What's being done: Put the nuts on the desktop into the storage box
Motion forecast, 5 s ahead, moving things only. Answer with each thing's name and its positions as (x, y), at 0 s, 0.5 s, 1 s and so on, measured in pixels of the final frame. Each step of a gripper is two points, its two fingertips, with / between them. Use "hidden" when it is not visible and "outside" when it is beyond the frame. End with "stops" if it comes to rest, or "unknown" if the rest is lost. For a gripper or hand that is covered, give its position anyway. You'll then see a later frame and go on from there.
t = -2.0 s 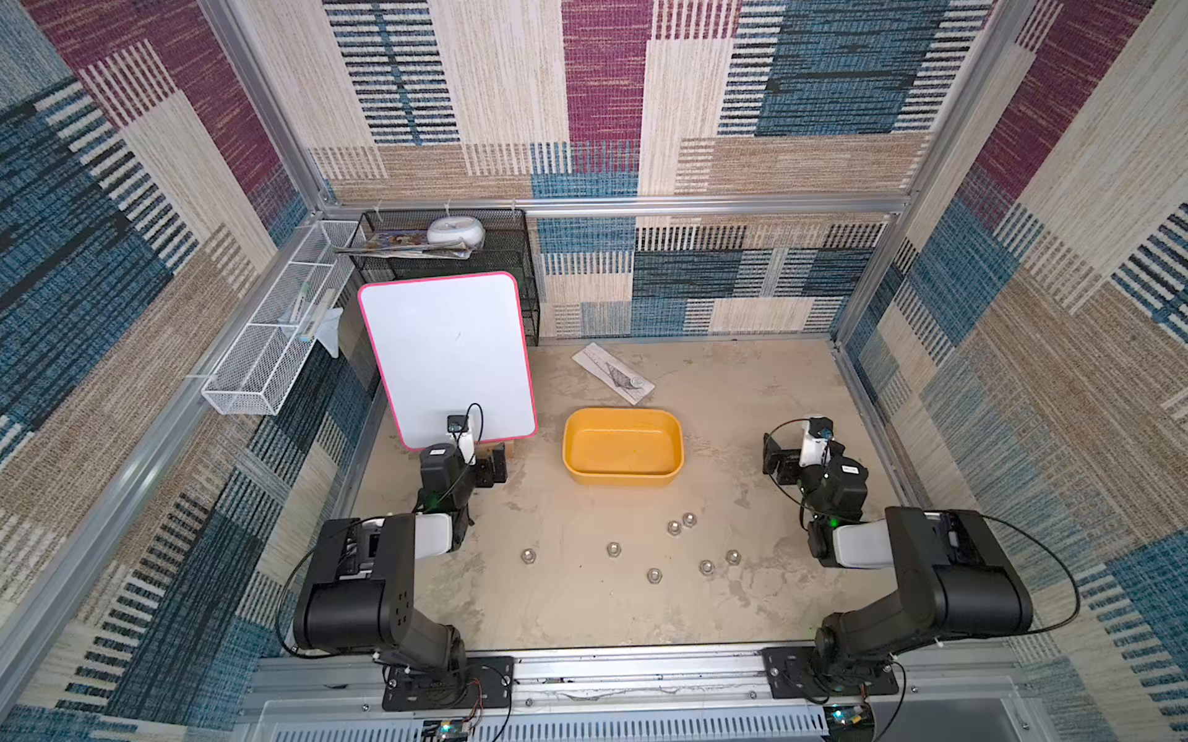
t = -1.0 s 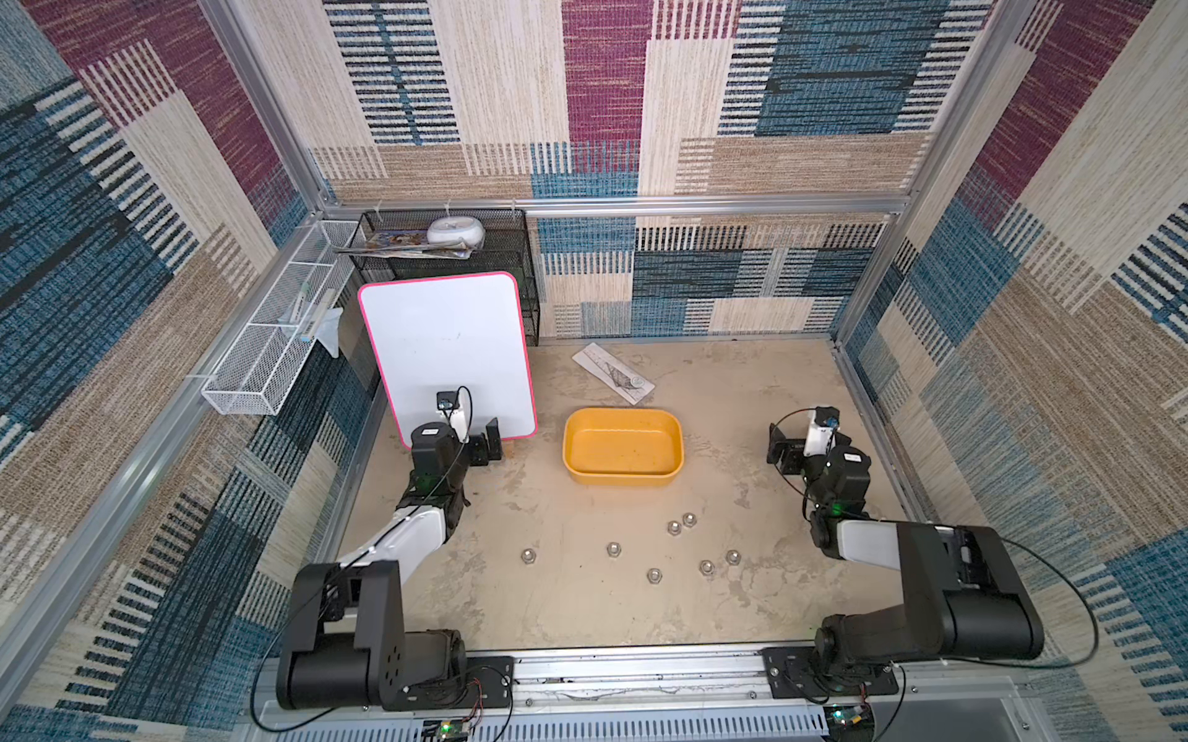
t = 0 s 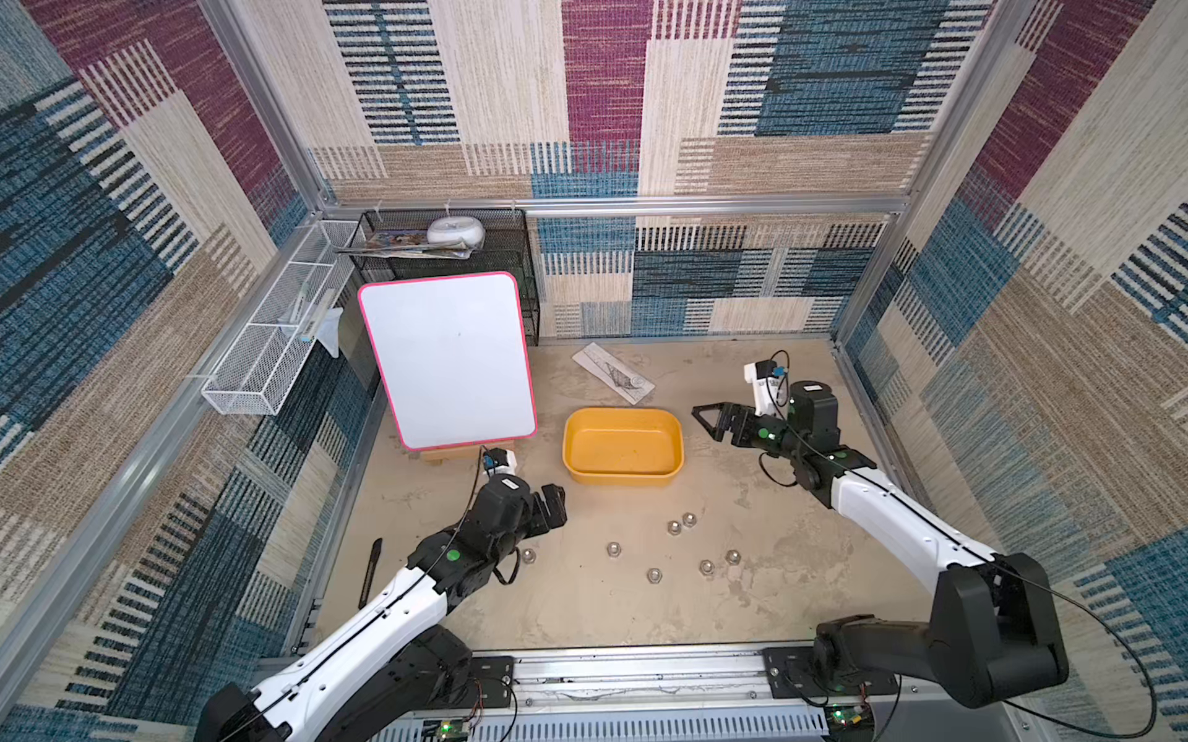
silver metal nut: (689, 519) (689, 519) hidden hidden hidden hidden hidden hidden hidden (651, 453) hidden
robot's left gripper: (517, 504)/(562, 491) (535, 513)/(586, 514) stops
robot's right gripper: (695, 409)/(723, 414) (678, 484)/(703, 480) (682, 518)/(701, 512) (684, 526)/(702, 519) (680, 524)/(695, 518) (678, 510)/(690, 506) (638, 433)/(650, 428) (641, 451)/(651, 447) (637, 447)/(678, 432) (655, 491)/(693, 477) (661, 528)/(686, 518)

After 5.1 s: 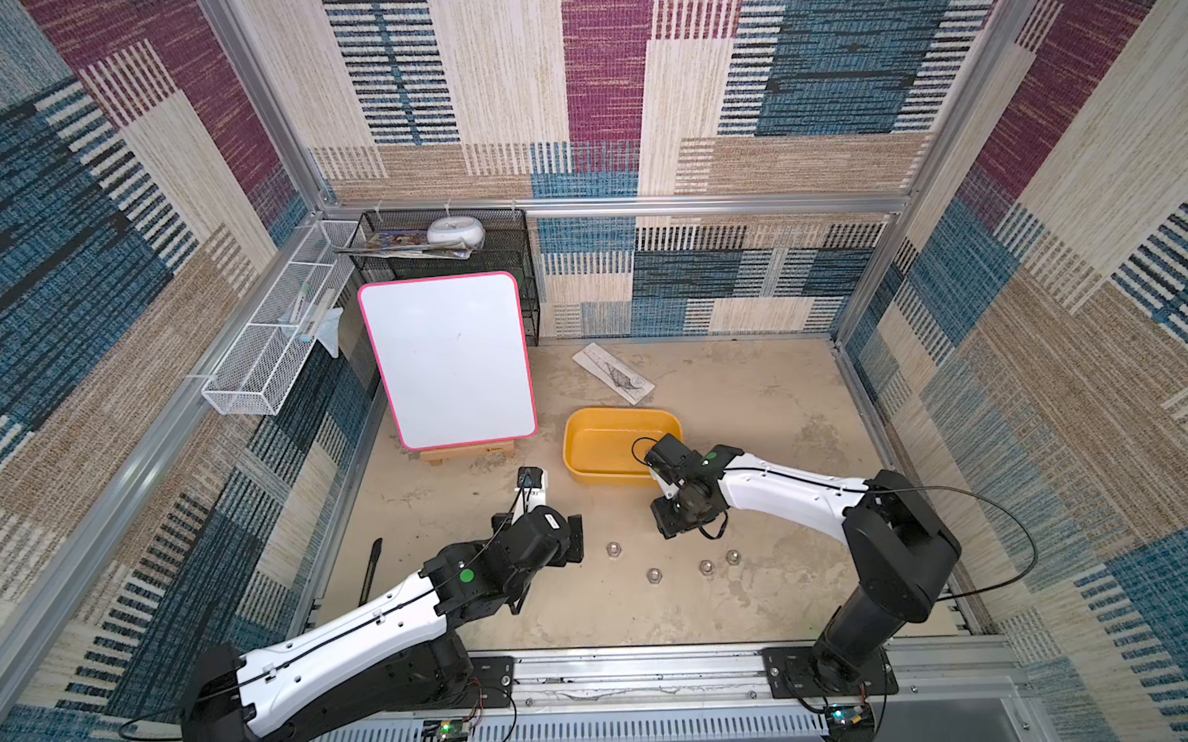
robot's left gripper: (527, 516)/(580, 519) (526, 516)/(579, 518) (526, 516)/(578, 518) (526, 516)/(578, 518) (525, 517)/(577, 519) (525, 520)/(577, 522) (523, 520)/(576, 522) (519, 520)/(573, 522) (523, 546)/(556, 545) (508, 570)/(534, 566) (518, 565)/(540, 562)
robot's right gripper: (660, 529)/(684, 520) (661, 534)/(680, 526) (666, 531)/(678, 527) (656, 494)/(667, 489) (627, 450)/(638, 445) (621, 449)/(631, 444) (620, 433)/(649, 422) (663, 466)/(706, 454) (678, 497)/(722, 486) (674, 500)/(714, 487) (670, 503)/(710, 489)

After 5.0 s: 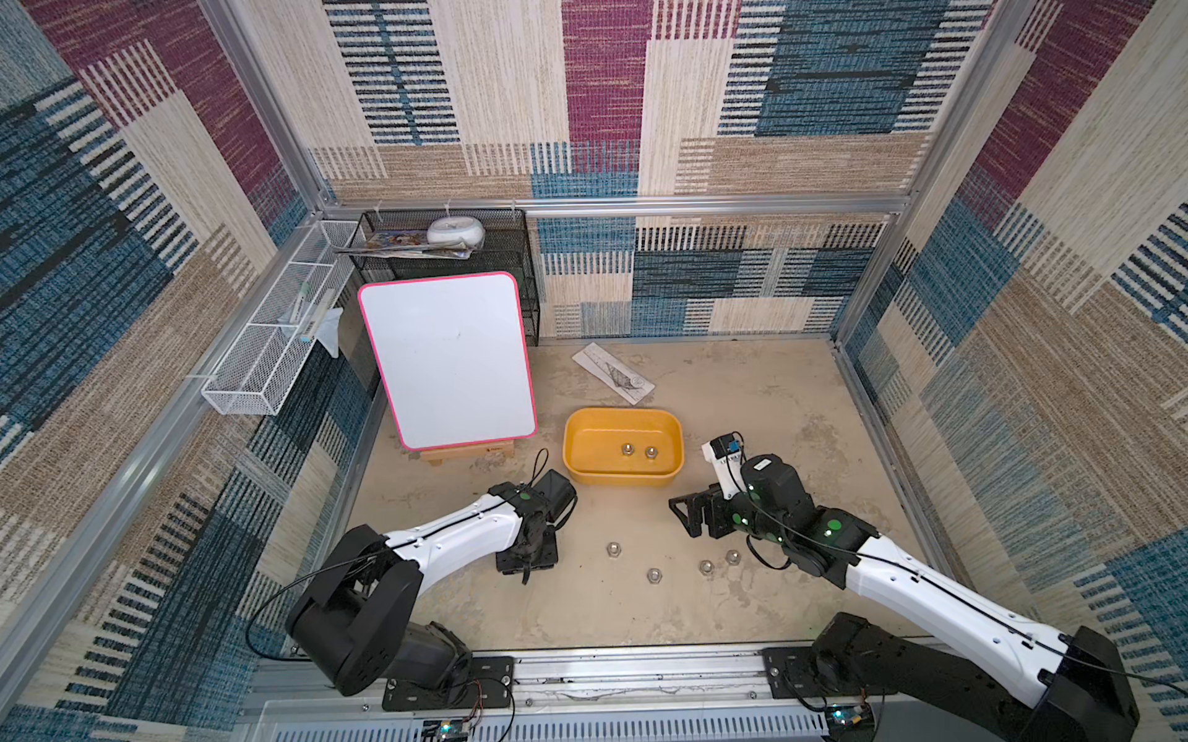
robot's left gripper: (518, 565)/(540, 562) (526, 562)/(538, 560) (530, 548)/(542, 546) (571, 476)/(584, 474) (606, 451)/(618, 451) (604, 449)/(634, 450) (603, 455)/(635, 457) (596, 522)/(624, 527) (601, 545)/(628, 549) (602, 552)/(624, 557) (605, 551)/(617, 554)

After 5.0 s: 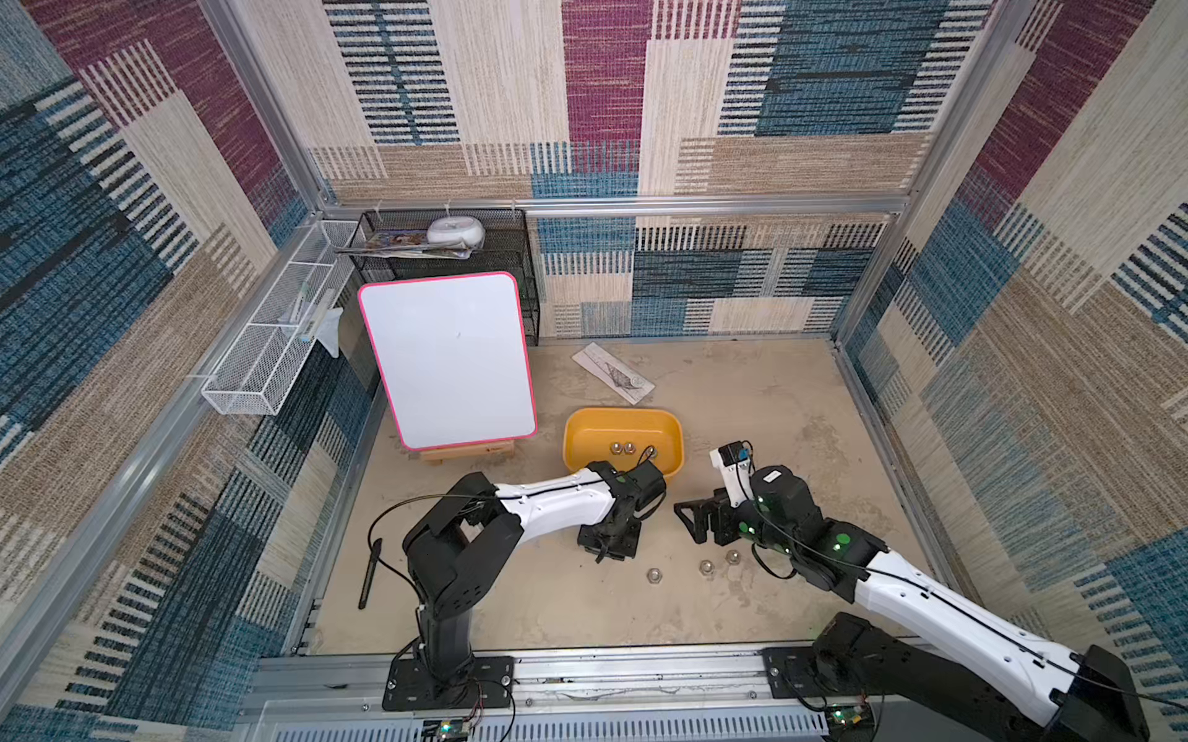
robot's left gripper: (605, 552)/(616, 555) (622, 490)/(635, 492) (629, 444)/(640, 446) (626, 444)/(637, 445) (619, 437)/(644, 440) (621, 447)/(650, 451) (585, 479)/(630, 485) (599, 498)/(630, 504) (619, 534)/(639, 545) (639, 572)/(659, 589) (646, 573)/(663, 588)
robot's right gripper: (676, 507)/(715, 493) (676, 506)/(715, 492) (677, 506)/(715, 492) (677, 507)/(715, 493) (677, 507)/(715, 493) (677, 507)/(715, 492) (678, 505)/(720, 494) (689, 469)/(737, 466) (706, 453)/(757, 454) (713, 483)/(762, 484) (722, 496)/(771, 498)

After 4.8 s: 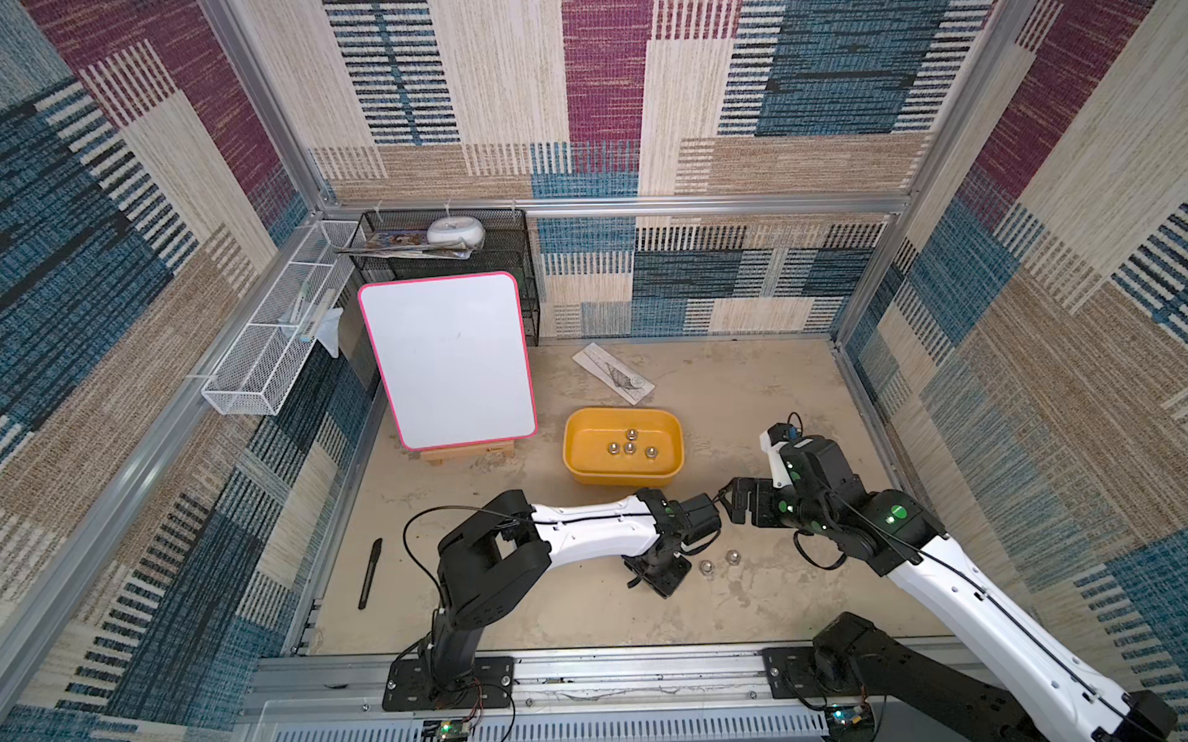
robot's left gripper: (647, 572)/(666, 589) (644, 575)/(656, 585) (639, 530)/(650, 536) (604, 450)/(615, 453) (595, 439)/(606, 441) (589, 450)/(604, 453) (581, 421)/(617, 424) (563, 421)/(610, 417) (547, 423)/(595, 418) stops
robot's right gripper: (721, 494)/(769, 496) (721, 496)/(770, 499) (713, 490)/(761, 494) (690, 454)/(737, 455) (688, 449)/(735, 450) (686, 477)/(732, 476) (686, 519)/(724, 518) (690, 558)/(716, 556) (691, 568)/(717, 562) (691, 575)/(709, 570) (683, 557)/(695, 554)

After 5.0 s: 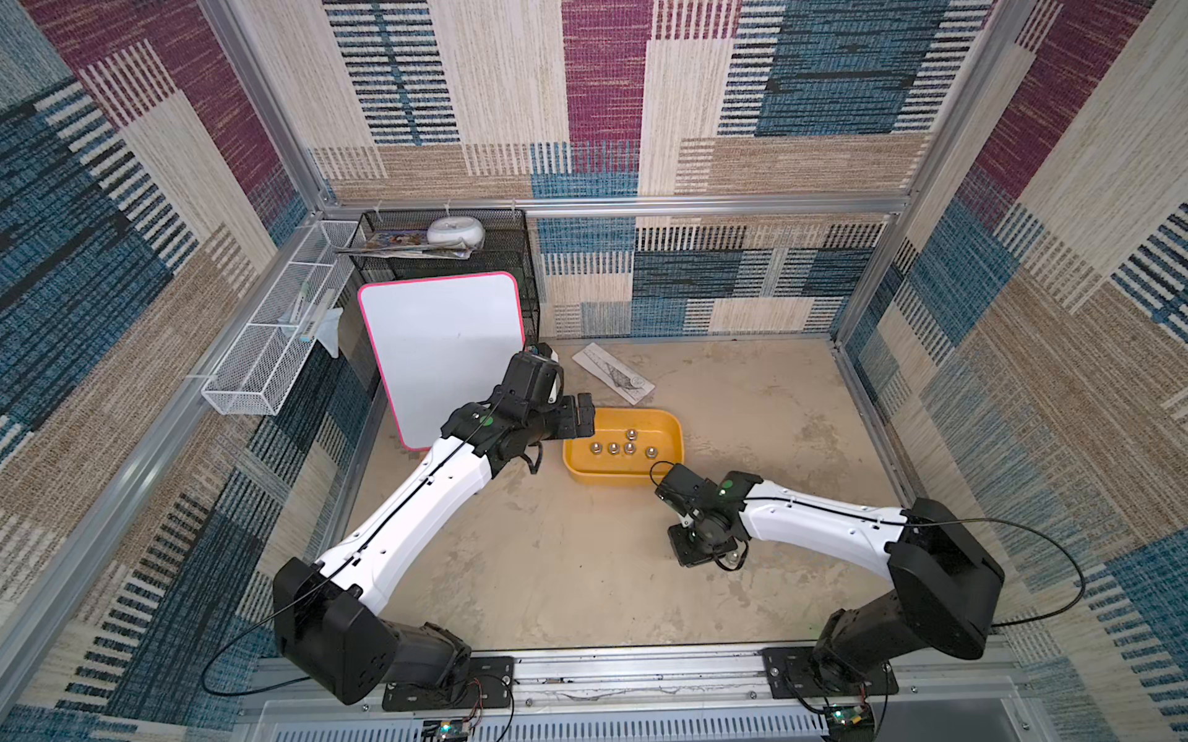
robot's left gripper: (544, 414)/(593, 411) (532, 408)/(584, 405) (526, 404)/(578, 401) (526, 405)/(579, 402) (526, 411)/(579, 408) (526, 410)/(578, 407) (532, 411)/(583, 408) (532, 411)/(583, 408) (533, 412)/(584, 409) (533, 412)/(584, 409) (519, 408)/(572, 407)
robot's right gripper: (683, 557)/(695, 554) (655, 477)/(666, 474) (656, 437)/(666, 435) (648, 439)/(667, 435) (666, 435)/(688, 432) (710, 506)/(734, 505) (719, 550)/(747, 550) (712, 561)/(739, 560) (712, 563)/(734, 561) (706, 541)/(720, 540) (665, 470)/(678, 468)

